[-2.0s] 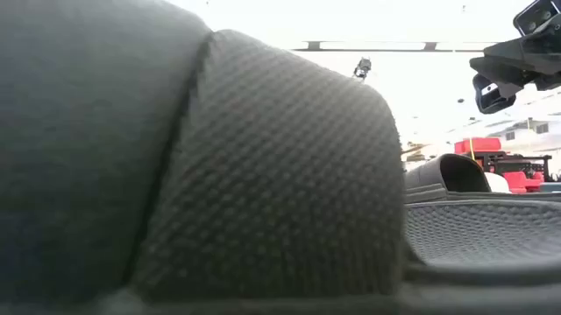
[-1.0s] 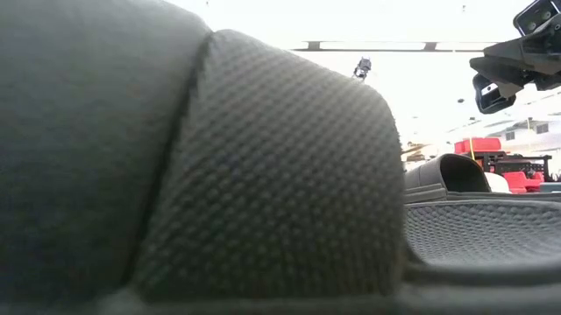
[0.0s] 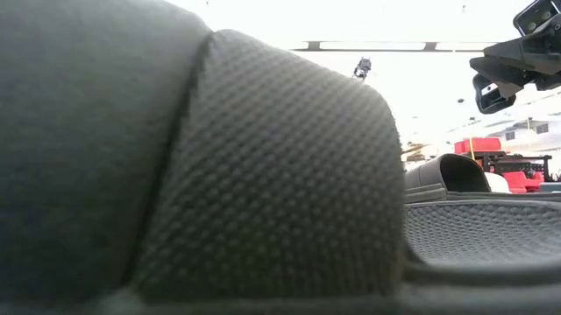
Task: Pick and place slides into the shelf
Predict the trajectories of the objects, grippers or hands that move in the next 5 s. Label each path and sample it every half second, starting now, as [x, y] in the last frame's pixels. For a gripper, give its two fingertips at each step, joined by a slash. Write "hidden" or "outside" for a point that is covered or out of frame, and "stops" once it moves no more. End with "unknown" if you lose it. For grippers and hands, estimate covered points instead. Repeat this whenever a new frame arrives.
robot's left gripper: [109, 55]/[88, 42] [109, 56]/[88, 41] [109, 56]/[88, 42] [110, 52]/[90, 38] [130, 42]/[117, 28] [139, 25]/[133, 20] [134, 123]/[123, 122] [120, 145]/[87, 143] [116, 150]/[92, 148] [110, 182]/[100, 188] [158, 59]/[158, 59]
robot's right gripper: [487, 51]/[473, 62] [487, 51]/[473, 62] [487, 51]/[473, 62] [487, 51]/[473, 61] [487, 4]/[473, 15] [450, 38]/[445, 43] [409, 46]/[407, 46] [385, 43]/[385, 41] [383, 57]/[384, 54] [383, 65]/[384, 62] [383, 67]/[384, 64]

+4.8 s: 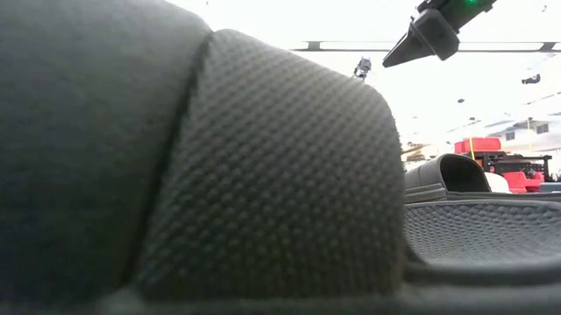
robot's left gripper: [134, 123]/[134, 124] [192, 20]/[192, 20] [186, 54]/[186, 54] [196, 104]/[196, 104] [186, 112]/[186, 113] [187, 109]/[184, 115] [191, 80]/[183, 91] [211, 79]/[211, 83] [214, 76]/[212, 75] [227, 68]/[225, 68] [227, 68]/[225, 68]
robot's right gripper: [383, 67]/[384, 64] [383, 67]/[384, 64] [383, 68]/[384, 64] [383, 68]/[384, 64] [383, 68]/[384, 64] [382, 68]/[383, 66] [394, 83]/[395, 84] [440, 131]/[441, 129] [466, 156]/[469, 151] [453, 166]/[460, 161] [440, 165]/[450, 164]

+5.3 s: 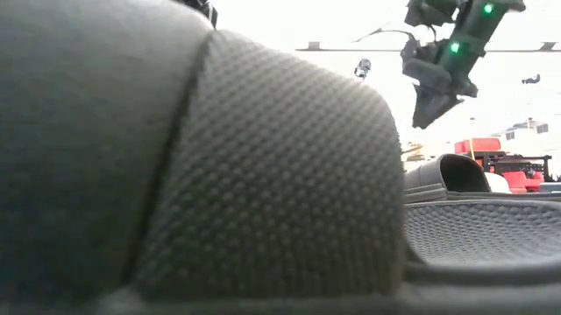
pink slide sandal: [484, 189] [484, 189] [484, 189] [478, 182] [471, 173] [423, 144] [347, 103] [271, 62] hidden hidden hidden
robot's left gripper: [230, 66]/[228, 66] [236, 62]/[234, 62] [233, 64]/[232, 64] [231, 65]/[231, 64] [232, 62]/[232, 61] outside outside outside outside outside outside
robot's right gripper: [413, 128]/[421, 128] [444, 151]/[446, 144] [473, 169]/[475, 159] [481, 183]/[483, 172] [480, 174]/[480, 174] [444, 115]/[444, 115] outside [261, 32]/[261, 32] [247, 82]/[248, 82] [256, 107]/[259, 106] [245, 102]/[252, 101]

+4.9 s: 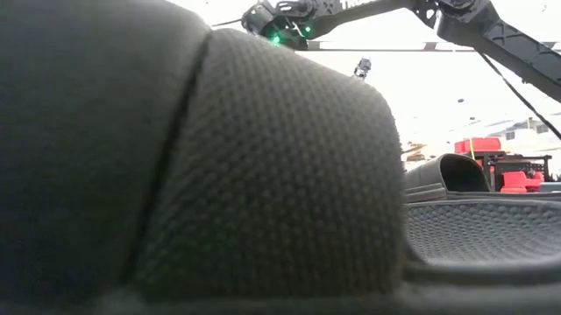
robot's left gripper: outside [207, 22]/[207, 21] [239, 79]/[242, 79] [245, 111]/[247, 112] [247, 120]/[248, 122] [224, 109]/[224, 109] [227, 106]/[227, 106] [216, 127]/[216, 128] [212, 114]/[210, 118] [210, 109]/[208, 117] [208, 108]/[207, 117]
robot's right gripper: [246, 108]/[253, 107] [255, 63]/[261, 63] outside outside outside stops

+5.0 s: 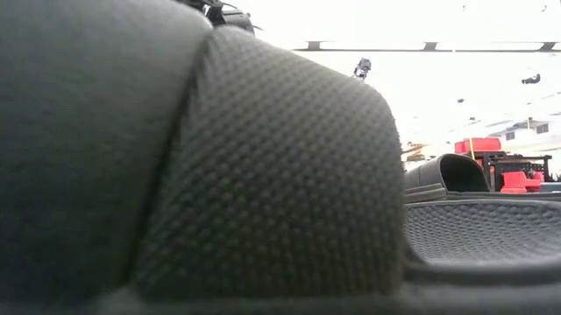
black slide sandal: [267, 192] [267, 192] [267, 192] [267, 192] [267, 192] [267, 192] [267, 192] [267, 192] [267, 192] [258, 191] [238, 123]
robot's left gripper: [208, 108]/[207, 117] [213, 107]/[212, 116] [171, 102]/[171, 107] [107, 58]/[102, 52] [163, 23]/[156, 4] [134, 48]/[91, 32] [135, 102]/[41, 103] [138, 86]/[37, 87] [155, 72]/[58, 74] [191, 159]/[139, 182] [176, 133]/[173, 134]
robot's right gripper: outside outside outside [397, 63]/[401, 59] [448, 47]/[444, 48] [433, 28]/[423, 30] [433, 28]/[423, 30] [430, 26]/[425, 31] [417, 15]/[415, 23] outside/[413, 7] outside

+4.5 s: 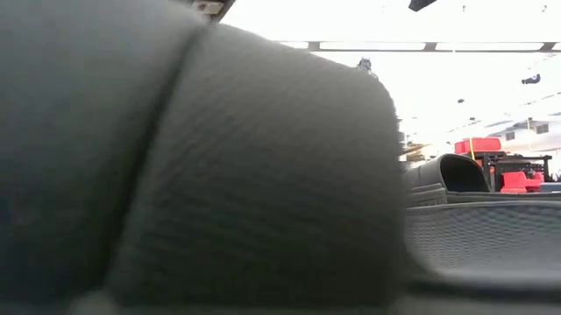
black slide sandal: [258, 191] [238, 123] [219, 56] [219, 12] [279, 61] [272, 87] [273, 102] [271, 112] [276, 115] stops
robot's left gripper: [191, 159]/[139, 182] [176, 133]/[173, 134] outside outside [265, 56]/[265, 56] [261, 89]/[261, 89] [268, 100]/[270, 100] [265, 102]/[272, 101] [270, 103]/[282, 100] [259, 111]/[271, 110] [255, 103]/[260, 107]
robot's right gripper: outside/[413, 7] outside outside outside outside outside outside outside outside outside outside

